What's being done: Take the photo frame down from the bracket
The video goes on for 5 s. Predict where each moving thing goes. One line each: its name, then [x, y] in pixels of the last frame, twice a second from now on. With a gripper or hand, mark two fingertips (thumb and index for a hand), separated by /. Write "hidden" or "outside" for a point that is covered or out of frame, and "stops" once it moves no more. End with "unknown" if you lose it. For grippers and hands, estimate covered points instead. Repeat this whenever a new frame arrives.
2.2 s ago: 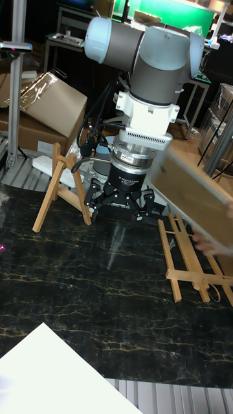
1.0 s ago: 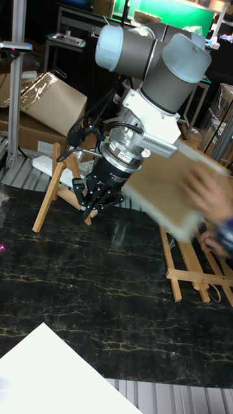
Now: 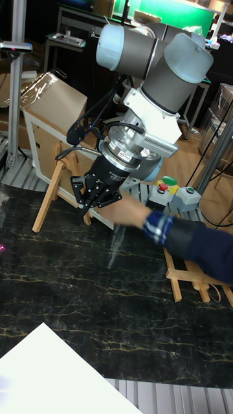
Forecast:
black two-finger gripper: [80, 216]/[83, 217] [80, 216]/[83, 217] [86, 201]/[89, 202] [92, 187]/[96, 187] [106, 186]/[109, 186] [103, 179]/[107, 178] [91, 166]/[94, 165] [78, 154]/[82, 153] [88, 155]/[91, 154] [88, 151]/[92, 150] [74, 142]/[78, 140]
human hand on the left: [110, 195]/[95, 206] [198, 244]/[188, 249] [214, 294]/[205, 294] [230, 344]/[222, 338] stops

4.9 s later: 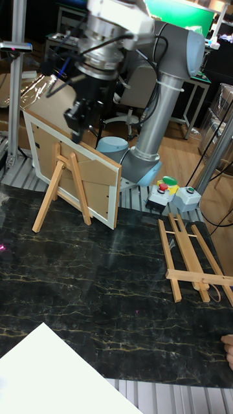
wooden photo frame: [72, 168] [72, 168] [72, 168] [72, 168] [72, 168] [72, 168] [72, 168] [72, 168] [76, 165] [82, 161] [99, 162]
black two-finger gripper: [75, 142]/[78, 140] [68, 141]/[76, 138] [62, 140]/[73, 136] [56, 140]/[71, 134] [60, 147]/[75, 139] [63, 153]/[78, 143] [65, 152]/[77, 144] [68, 151]/[76, 146] [72, 148]/[78, 144] [76, 144]/[82, 141] [93, 144]/[98, 141]

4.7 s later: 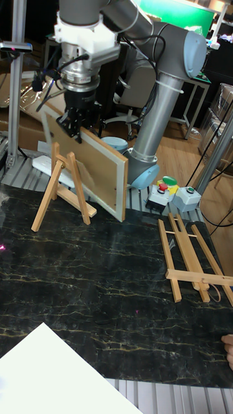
wooden photo frame: [85, 159] [108, 164] [122, 177] [130, 197] [138, 215] [149, 225] [161, 235] [159, 237] [158, 239] [157, 240] [156, 239]
black two-finger gripper: [78, 142]/[83, 139] [102, 146]/[108, 143] [117, 158]/[123, 155] [126, 175]/[132, 173] [134, 191]/[141, 189] [144, 199]/[150, 196] [153, 207]/[159, 204] [152, 210]/[159, 208] [152, 214]/[158, 212] [151, 217]/[157, 215] [150, 216]/[156, 214]

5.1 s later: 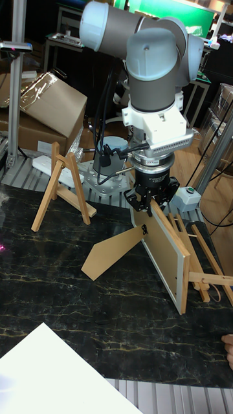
wooden photo frame: [156, 239] [156, 241] [154, 242] [150, 243] [147, 244] [146, 245] [144, 246] [138, 249] [131, 252] [127, 255] [122, 259]
black two-finger gripper: [150, 216]/[156, 214] [150, 218]/[156, 215] [147, 219]/[153, 217] [143, 221]/[149, 218] [140, 222]/[146, 220] [137, 224]/[144, 222] [135, 227]/[141, 224] [126, 233]/[136, 228] [116, 240]/[131, 233] [108, 245]/[126, 236] [98, 251]/[119, 241]

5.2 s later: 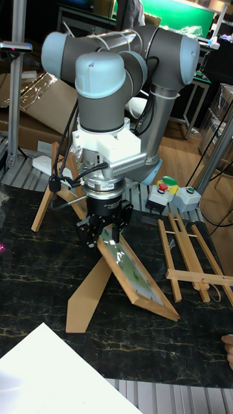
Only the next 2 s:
wooden photo frame: [120, 261] [115, 269] [110, 279] [108, 283] [108, 283]
black two-finger gripper: [94, 253]/[116, 242] [90, 255]/[113, 244] [85, 258]/[108, 247] [85, 255]/[103, 247] [90, 247]/[98, 244]

